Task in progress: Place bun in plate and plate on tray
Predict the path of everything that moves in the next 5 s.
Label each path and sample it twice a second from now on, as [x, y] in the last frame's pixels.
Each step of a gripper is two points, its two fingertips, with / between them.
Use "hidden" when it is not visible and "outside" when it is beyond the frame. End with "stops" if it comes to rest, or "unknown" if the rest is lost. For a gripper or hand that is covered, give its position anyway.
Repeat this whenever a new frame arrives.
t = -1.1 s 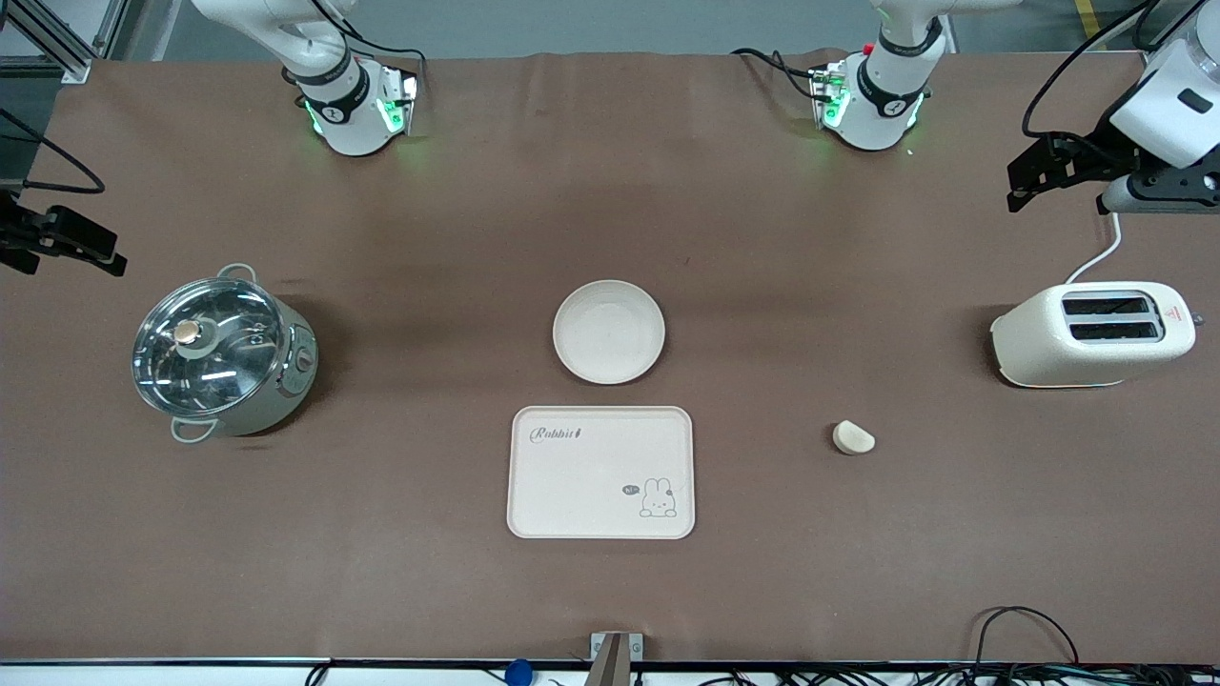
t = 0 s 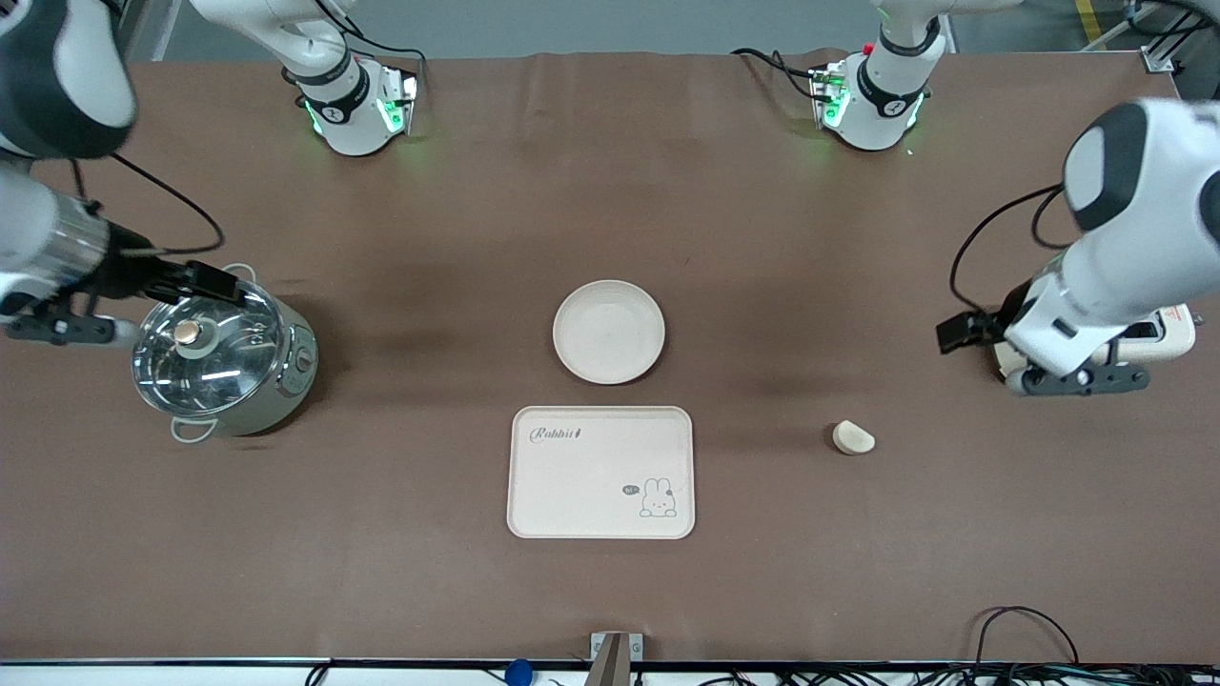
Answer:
small white bun: [854, 438] [854, 438] [854, 438] [854, 438] hidden hidden hidden [621, 354] stops
robot's left gripper: [942, 352]/[1008, 348] [876, 409]/[925, 387] [841, 447]/[876, 416] [840, 448]/[855, 435] [754, 412]/[766, 402] [641, 352]/[654, 341] [608, 355]/[626, 339] [609, 386]/[646, 351] [769, 407]/[819, 370] [943, 357]/[1014, 337] [1031, 270]/[1115, 265]
robot's right gripper: [187, 301]/[247, 302] [360, 337]/[412, 340] [477, 341]/[525, 345] [523, 327]/[569, 332] [532, 322]/[578, 327] [533, 322]/[579, 328] [532, 323]/[578, 329] [537, 325]/[572, 330] [550, 328]/[561, 330] stops

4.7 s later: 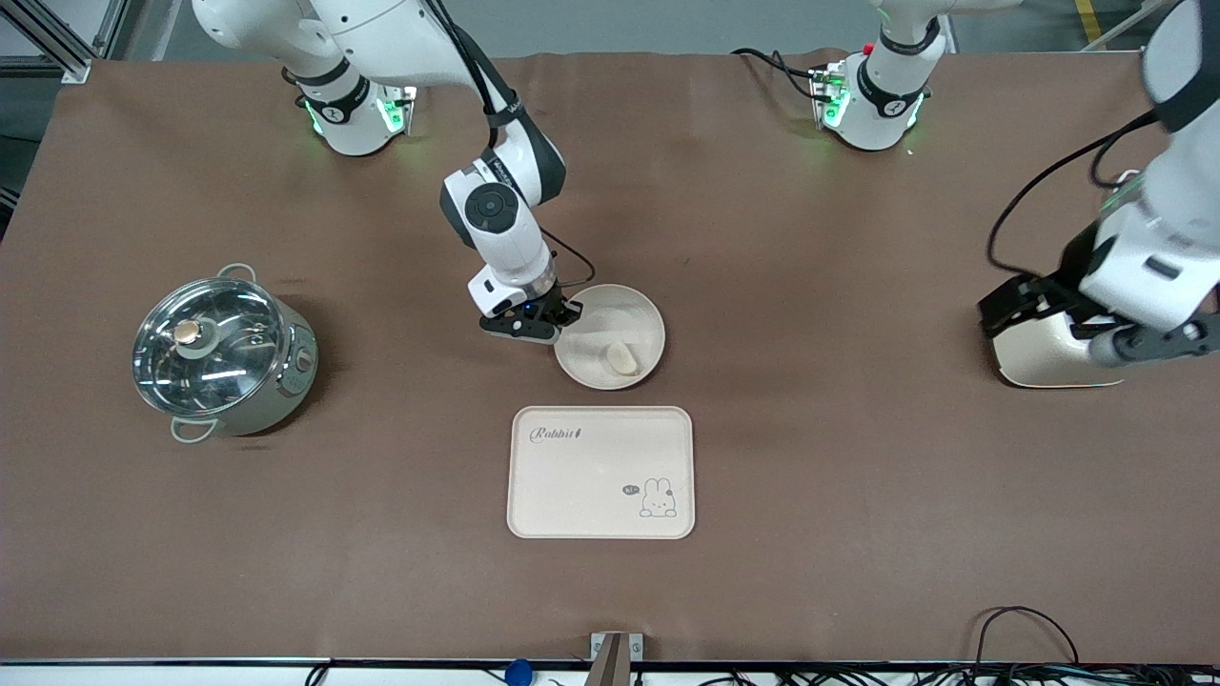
small white bun: [621, 358] [624, 351] [620, 370] [607, 452] [607, 504] stops
round cream plate: [610, 337] [610, 328] [606, 345] [597, 422] [598, 475] stops
robot's left gripper: [986, 332]/[1065, 319] [1023, 242]/[1107, 240] [1013, 224]/[1096, 225] [1013, 224]/[1096, 225] [1025, 226]/[1107, 225] stops
robot's right gripper: [556, 329]/[558, 329] [556, 315]/[558, 315] [549, 322]/[551, 323] [539, 407]/[541, 408] [545, 450]/[547, 451] [552, 447]/[554, 448] [541, 443]/[555, 449] [529, 430]/[558, 443] [418, 417]/[465, 440] [211, 374]/[266, 399] [42, 278]/[113, 294]

